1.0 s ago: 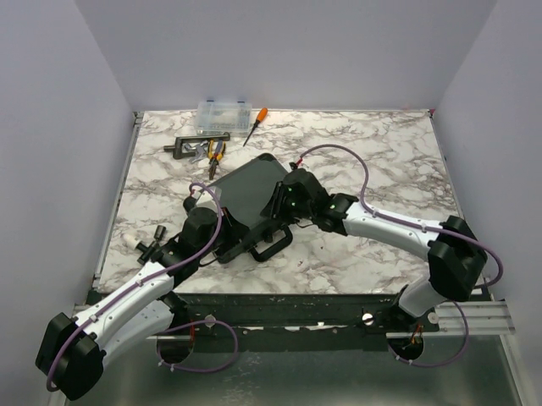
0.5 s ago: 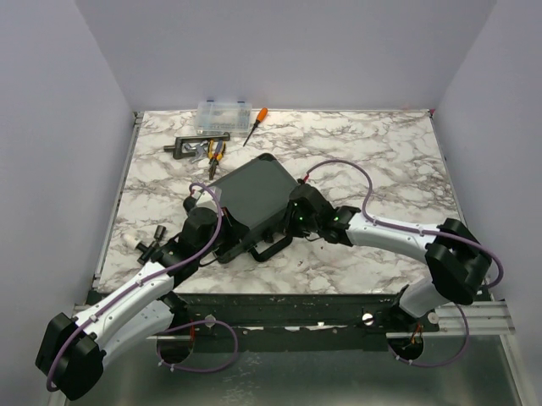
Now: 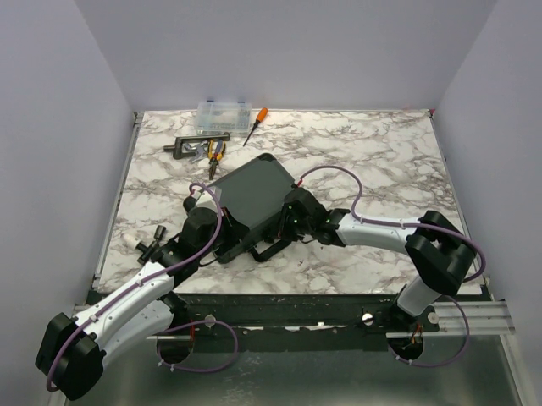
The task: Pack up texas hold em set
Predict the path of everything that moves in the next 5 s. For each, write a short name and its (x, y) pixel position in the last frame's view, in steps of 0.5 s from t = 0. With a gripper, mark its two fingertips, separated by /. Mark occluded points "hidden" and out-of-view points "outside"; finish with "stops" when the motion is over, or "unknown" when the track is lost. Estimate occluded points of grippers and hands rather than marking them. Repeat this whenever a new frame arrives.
robot's left gripper: (247, 230)/(248, 230) (247, 230)/(248, 230) (247, 230)/(248, 230) (247, 230)/(248, 230) (247, 230)/(248, 230) (247, 230)/(248, 230) (240, 236)/(250, 235) (226, 240)/(246, 241) (184, 222)/(211, 229) (165, 224)/(195, 228) (164, 225)/(195, 229)
robot's right gripper: (271, 234)/(272, 234) (272, 241)/(272, 241) (271, 242)/(271, 242) (271, 241)/(271, 241) (271, 241)/(271, 241) (272, 240)/(272, 240) (284, 234)/(284, 235) (291, 220)/(295, 221) (288, 203)/(308, 203) (296, 189)/(322, 184) (366, 171)/(390, 170)

